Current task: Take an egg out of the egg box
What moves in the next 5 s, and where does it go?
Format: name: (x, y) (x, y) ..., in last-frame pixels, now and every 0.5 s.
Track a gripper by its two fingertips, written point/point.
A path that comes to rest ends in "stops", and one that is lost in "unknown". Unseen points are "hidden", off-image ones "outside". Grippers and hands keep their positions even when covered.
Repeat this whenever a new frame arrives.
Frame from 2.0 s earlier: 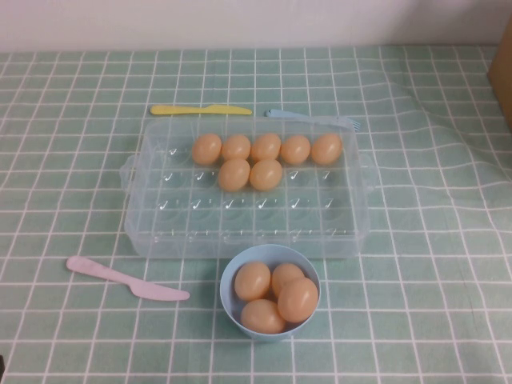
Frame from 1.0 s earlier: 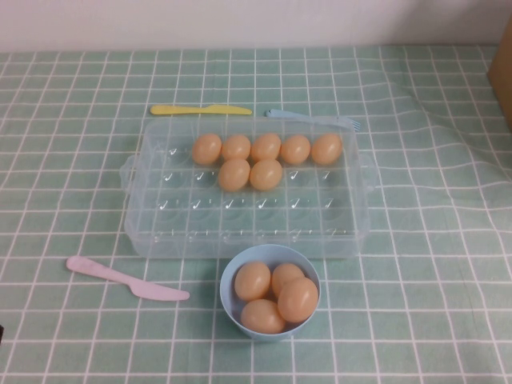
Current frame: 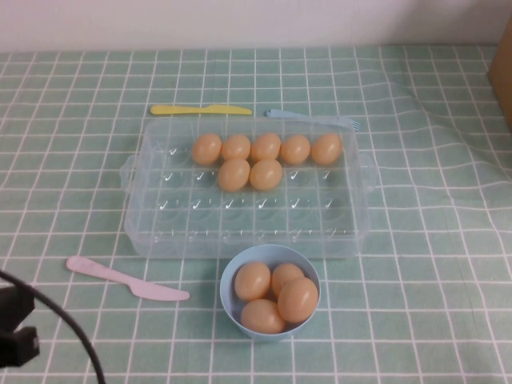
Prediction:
robot's left gripper: (22, 299)/(22, 299) (95, 212)/(95, 212) (188, 154)/(188, 154) (195, 143)/(215, 161) (195, 139)/(219, 160) (191, 140)/(215, 160) (193, 139)/(216, 159) (194, 141)/(216, 161) (196, 139)/(219, 158) (197, 140)/(217, 157) (196, 139)/(213, 153)

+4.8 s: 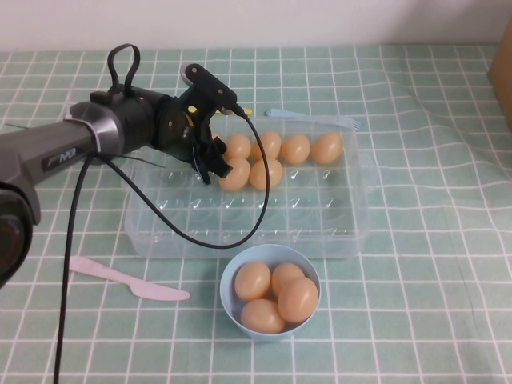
brown egg: (208, 149) (200, 162) (189, 180) (230, 220) (272, 261) (271, 261) (270, 261) stops
robot's left gripper: (199, 142)/(215, 156) (185, 122)/(204, 137) (182, 166)/(203, 183) (270, 230)/(282, 257) (266, 255)/(275, 280) (265, 245)/(274, 270) (264, 248)/(274, 272) (262, 224)/(276, 262) (228, 233)/(230, 236) (179, 204)/(180, 204) (181, 209)/(181, 209)

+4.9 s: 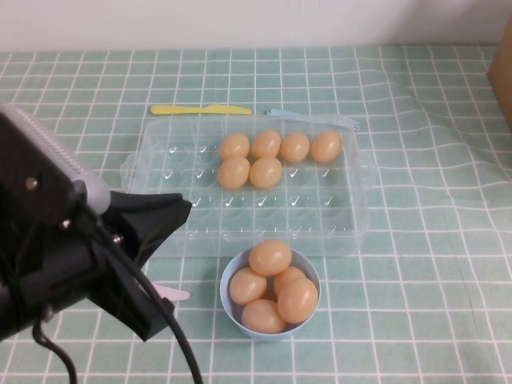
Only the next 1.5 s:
robot's left gripper: (180, 207)/(180, 207) (72, 219)/(73, 220) outside outside

